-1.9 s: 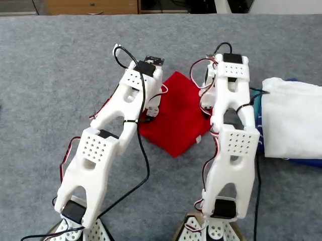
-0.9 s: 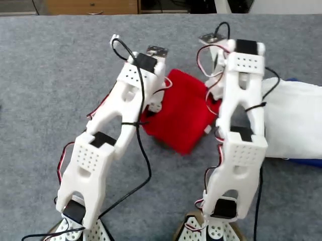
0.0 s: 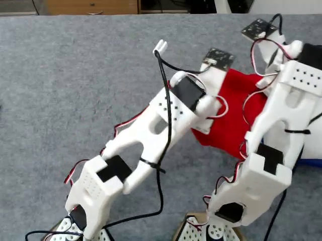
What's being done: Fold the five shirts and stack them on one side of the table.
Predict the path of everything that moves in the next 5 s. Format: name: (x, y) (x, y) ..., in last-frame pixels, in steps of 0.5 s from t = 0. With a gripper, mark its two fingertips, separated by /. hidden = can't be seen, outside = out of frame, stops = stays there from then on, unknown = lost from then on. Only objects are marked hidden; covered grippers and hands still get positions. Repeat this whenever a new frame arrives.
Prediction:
folded red shirt: (239, 112) (262, 109) (284, 106) (291, 108) (297, 111) (300, 114) stops
left gripper: (195, 126)/(198, 123) (220, 132)/(223, 129) (245, 139)/(248, 136) (251, 139)/(254, 136) (256, 137)/(260, 137) (256, 134)/(265, 140) (252, 132)/(264, 142) (213, 113)/(226, 121) (152, 81)/(167, 86) (86, 58)/(102, 58) (19, 64)/(35, 59)
right gripper: (273, 92)/(270, 94) (297, 88)/(294, 90) (320, 83)/(318, 86) outside outside outside outside outside outside (279, 100)/(265, 110) (276, 94)/(262, 105)

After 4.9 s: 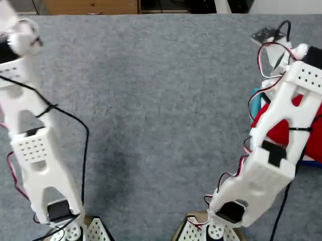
dark olive printed shirt: hidden hidden hidden hidden hidden (103, 85) (81, 134) (78, 140) stops
left gripper: (19, 64)/(35, 59) outside outside outside outside (10, 19)/(15, 21) (7, 43)/(14, 42) outside outside outside outside
right gripper: (278, 91)/(265, 101) (267, 108)/(253, 119) (256, 126)/(242, 137) (252, 138)/(238, 150) (252, 143)/(237, 155) (251, 148)/(237, 160) (243, 149)/(229, 161) (205, 152)/(194, 165) (141, 162)/(135, 178) (93, 168)/(92, 186) (80, 175)/(80, 182)

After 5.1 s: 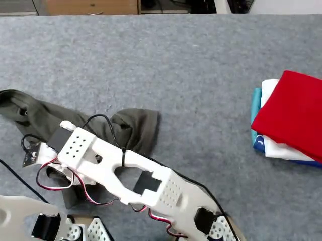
dark olive printed shirt: (79, 141) (86, 143) (98, 136) (106, 132) (106, 132) (105, 129) (105, 127) (105, 127) (107, 126) (108, 126) (109, 123)
right gripper: (80, 176)/(80, 180) (110, 141)/(109, 146) (148, 108)/(143, 118) (167, 107)/(162, 123) (160, 139)/(157, 155) (157, 132)/(154, 147) (158, 125)/(155, 141) (161, 134)/(159, 148) (160, 129)/(158, 140) (158, 124)/(156, 131) (160, 118)/(159, 122)

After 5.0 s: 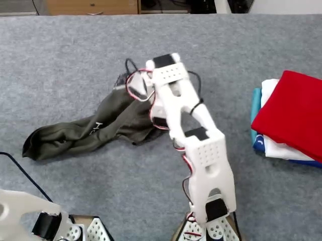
dark olive printed shirt: (109, 123) (118, 118) (127, 118) (127, 119) (127, 120) (127, 120) (127, 120) (127, 120) (136, 113) (151, 100) (160, 99)
left gripper: outside outside outside outside outside (79, 161)/(96, 179) (79, 159)/(91, 173) (82, 161)/(89, 167) (74, 137)/(77, 140) (45, 92)/(50, 94) (18, 68)/(25, 70)
right gripper: (160, 118)/(159, 122) (190, 92)/(188, 96) (206, 80)/(204, 83) (206, 85)/(203, 88) (205, 90)/(203, 93) (205, 93)/(202, 96) (205, 93)/(202, 96) (205, 93)/(202, 96) (214, 88)/(211, 91) (248, 62)/(244, 65) (289, 36)/(284, 38)

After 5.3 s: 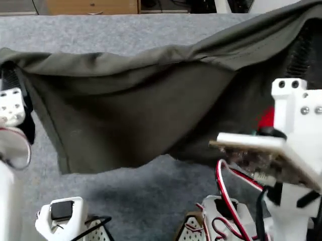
dark olive printed shirt: (164, 104) (164, 118) (164, 132) (164, 146) (162, 149) (161, 152) (160, 152) (157, 152) stops
left gripper: (6, 63)/(13, 65) (24, 87)/(30, 90) (42, 111)/(47, 114) (60, 135)/(64, 138) (72, 153)/(76, 156) (82, 167)/(86, 171) (76, 159)/(86, 169) (58, 147)/(73, 160) (64, 148)/(80, 162) (73, 153)/(85, 166) (79, 158)/(84, 164)
right gripper: (311, 24)/(305, 26) (291, 38)/(286, 40) (272, 52)/(266, 54) (252, 65)/(247, 68) (226, 87)/(222, 90) (206, 104)/(203, 108) stops

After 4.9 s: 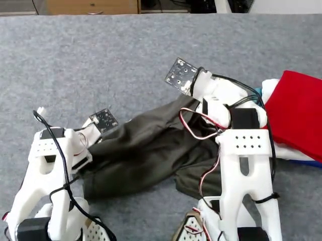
dark olive printed shirt: (157, 152) (156, 146) (155, 139) (160, 143) (163, 145) (163, 145) (163, 146) (162, 145) (162, 144) (156, 138) (148, 125)
left gripper: (78, 157)/(85, 165) (70, 146)/(74, 150) (59, 135)/(63, 139) (59, 164)/(65, 172) (66, 157)/(79, 175) (89, 145)/(101, 162) (105, 136)/(115, 154) (111, 135)/(118, 148) (111, 136)/(115, 141) (92, 113)/(96, 117) (69, 106)/(73, 109)
right gripper: (206, 104)/(203, 108) (211, 96)/(208, 99) (218, 82)/(215, 86) (220, 73)/(217, 77) (220, 73)/(217, 77) (214, 78)/(211, 82) (211, 81)/(208, 84) (211, 81)/(208, 85) (211, 81)/(208, 85) (221, 70)/(218, 74) (229, 65)/(225, 68)

